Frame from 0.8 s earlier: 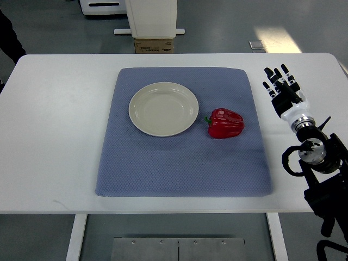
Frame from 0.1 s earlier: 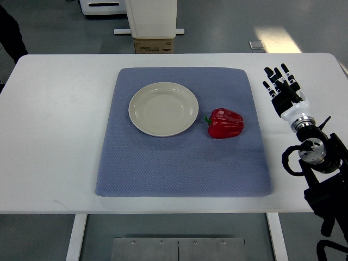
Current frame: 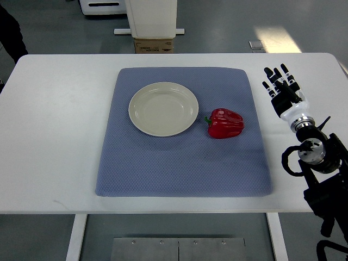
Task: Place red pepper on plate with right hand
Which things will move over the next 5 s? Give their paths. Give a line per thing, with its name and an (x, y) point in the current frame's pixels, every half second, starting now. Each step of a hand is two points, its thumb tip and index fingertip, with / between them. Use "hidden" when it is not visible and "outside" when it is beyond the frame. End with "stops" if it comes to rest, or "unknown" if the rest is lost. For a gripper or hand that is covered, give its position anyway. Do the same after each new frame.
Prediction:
black and white robot hand: (268, 73)/(282, 64) (264, 79)/(274, 65) (266, 78)/(276, 61) (270, 75)/(280, 59) (267, 72)/(280, 59) (255, 78)/(270, 57) (239, 95)/(251, 59) (225, 113)/(228, 68) (221, 128)/(215, 81) (223, 136)/(212, 95) (222, 139)/(210, 107)

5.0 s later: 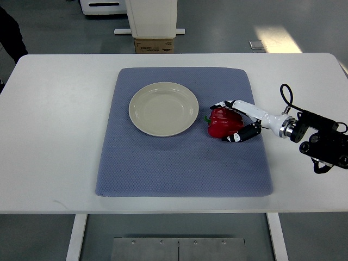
red bell pepper: (225, 123) (223, 110) (201, 92) (169, 92) (168, 96) (167, 100) (168, 104) (170, 106) (172, 108) stops
black and white robot hand: (222, 139)/(210, 108) (219, 125)/(210, 94) (197, 108)/(189, 76) (164, 108)/(156, 76) (163, 112)/(155, 81) (162, 115)/(155, 85) (163, 119)/(156, 89) (163, 117)/(158, 84) (162, 110)/(160, 68) (175, 93)/(182, 49) (203, 71)/(223, 39)

